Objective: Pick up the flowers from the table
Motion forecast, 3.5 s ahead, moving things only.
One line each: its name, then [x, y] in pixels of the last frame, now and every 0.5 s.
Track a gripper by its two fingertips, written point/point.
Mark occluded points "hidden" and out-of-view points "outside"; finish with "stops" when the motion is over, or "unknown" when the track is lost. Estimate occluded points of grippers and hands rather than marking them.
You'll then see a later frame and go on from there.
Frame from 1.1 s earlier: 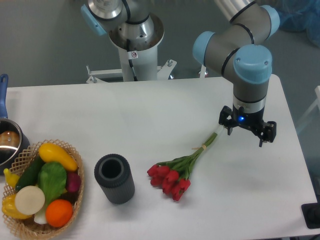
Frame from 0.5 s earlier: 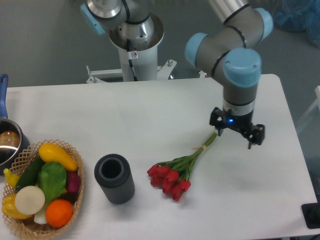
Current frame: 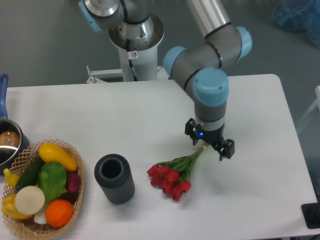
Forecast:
red tulip bouquet: [182, 166] [182, 166] [182, 166] [184, 164] [188, 161] [196, 156] [217, 152] [235, 149]
gripper: [220, 158]/[196, 144] [206, 167]/[184, 152] [194, 172]/[173, 155] [189, 172]/[170, 157] [182, 167]/[178, 164] [193, 158]/[193, 157] [214, 150]/[213, 150] [243, 138]/[242, 137]

